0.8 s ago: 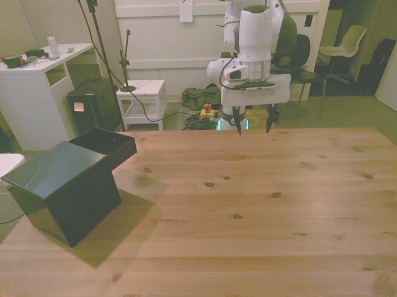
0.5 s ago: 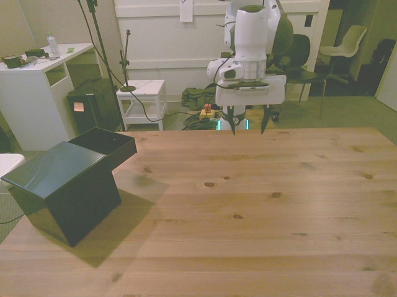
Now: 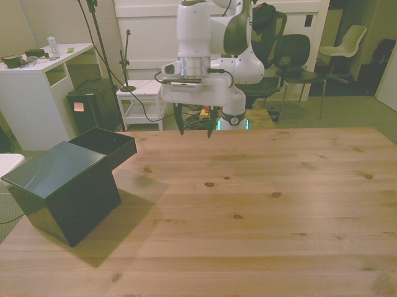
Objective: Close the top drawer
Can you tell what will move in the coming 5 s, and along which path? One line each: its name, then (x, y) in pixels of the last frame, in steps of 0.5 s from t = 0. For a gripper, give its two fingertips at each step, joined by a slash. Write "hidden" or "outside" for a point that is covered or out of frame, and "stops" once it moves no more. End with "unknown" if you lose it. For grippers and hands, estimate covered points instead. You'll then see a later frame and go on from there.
black top drawer: (94, 153) (94, 153) (94, 153) (94, 153) (94, 153) (92, 154) (87, 156) (78, 162) (68, 168) (63, 171) hidden
gripper: (187, 132)/(211, 135) (154, 132)/(176, 136) (138, 133)/(157, 138) (140, 139)/(151, 142) (141, 139)/(146, 141) (132, 138)/(132, 138) (119, 139)/(119, 139) (110, 145)/(110, 145) (98, 147)/(98, 147) (88, 148)/(88, 148) (93, 151)/(93, 151)

